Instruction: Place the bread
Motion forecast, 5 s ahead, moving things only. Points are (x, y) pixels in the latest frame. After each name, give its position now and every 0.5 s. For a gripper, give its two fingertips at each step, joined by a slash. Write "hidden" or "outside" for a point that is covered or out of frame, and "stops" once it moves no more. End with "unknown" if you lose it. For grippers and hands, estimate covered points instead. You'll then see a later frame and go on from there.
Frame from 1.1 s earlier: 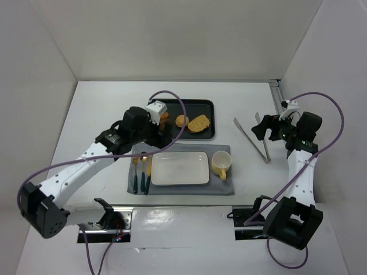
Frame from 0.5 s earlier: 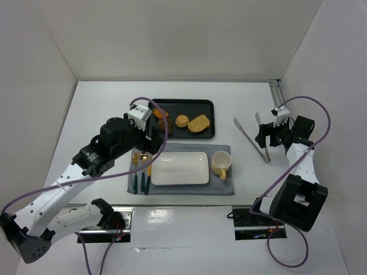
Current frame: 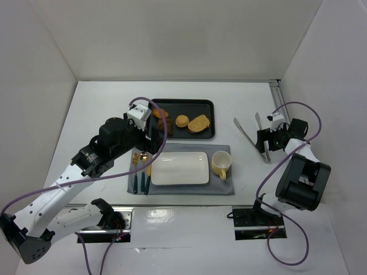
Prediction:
metal tongs: (256, 138) (255, 138) (253, 137) (253, 135) (260, 131) (237, 125) (208, 122) (196, 125) (191, 125) (188, 126) (185, 127)
robot's left gripper: (147, 130)/(165, 139) (147, 129)/(165, 139) (148, 129)/(165, 139) (148, 130)/(165, 139) (147, 130)/(165, 139) (143, 130)/(162, 138) (136, 128)/(156, 134) stops
robot's right gripper: (256, 146)/(273, 141) (251, 148)/(266, 142) (248, 148)/(262, 140) (252, 142)/(258, 139) (260, 139)/(263, 138) (243, 119)/(246, 116) (208, 128)/(212, 121) (196, 131)/(200, 123) (192, 132)/(196, 123) (190, 131)/(195, 122) (188, 134)/(193, 125)

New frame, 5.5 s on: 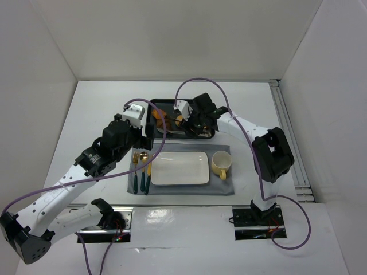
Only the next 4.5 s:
metal tongs: (183, 128) (184, 128) (185, 127) (191, 130) (202, 153) (205, 163) (206, 164) (222, 137) (248, 126) (259, 137)
brown croissant: (164, 124) (164, 124) (166, 122) (170, 123) (175, 149) (179, 166) stops
robot's right gripper: (187, 136)/(191, 126) (187, 134)/(191, 126) (188, 132)/(192, 124) (194, 133)/(198, 125) (206, 156)/(208, 147) (210, 168)/(211, 159) (211, 170)/(212, 159) (217, 151)/(221, 139) (259, 127)/(270, 123) (255, 143)/(265, 141)

